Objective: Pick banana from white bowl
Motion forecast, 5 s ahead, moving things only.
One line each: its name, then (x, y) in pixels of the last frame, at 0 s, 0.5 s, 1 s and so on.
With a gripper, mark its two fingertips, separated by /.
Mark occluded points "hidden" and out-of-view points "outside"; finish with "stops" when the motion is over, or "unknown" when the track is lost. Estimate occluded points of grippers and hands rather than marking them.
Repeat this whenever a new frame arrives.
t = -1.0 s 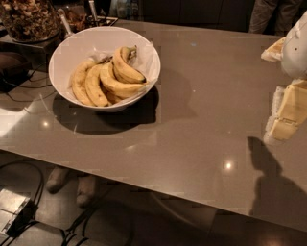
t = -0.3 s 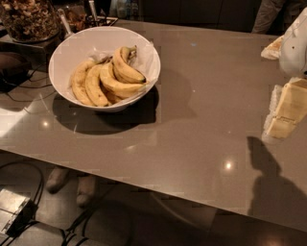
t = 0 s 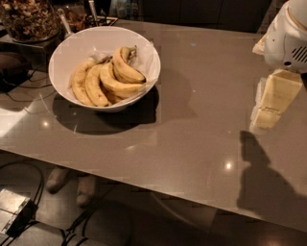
robot gripper: (257, 132)/(254, 51) (239, 123)/(237, 49) (233, 121)/(233, 48) (208, 108)/(214, 40) (184, 95)/(195, 32) (168, 93)/(179, 31) (148, 94)/(159, 34) (144, 90)/(158, 34) (131, 80)/(154, 37) (125, 72)/(147, 37) (123, 69)/(141, 42)

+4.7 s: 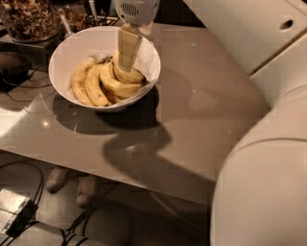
yellow banana: (126, 67) (126, 67) (126, 67) (126, 67) (126, 68) (127, 65) (126, 59) (127, 56) (128, 53) (131, 54) (132, 56)
robot gripper: (125, 70)/(144, 39) (123, 69)/(140, 43) (120, 70)/(136, 46) (119, 74)/(134, 53) (119, 77)/(133, 58) (120, 76)/(132, 59) (122, 71)/(130, 56) (123, 68)/(129, 52) (123, 64)/(128, 49) (127, 66)/(129, 49) (131, 68)/(132, 49)

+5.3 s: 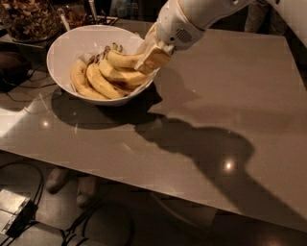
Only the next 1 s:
yellow banana: (137, 59) (149, 68) (162, 80)
robot gripper: (139, 72)/(138, 52) (153, 81)/(153, 61) (168, 93)/(168, 74)

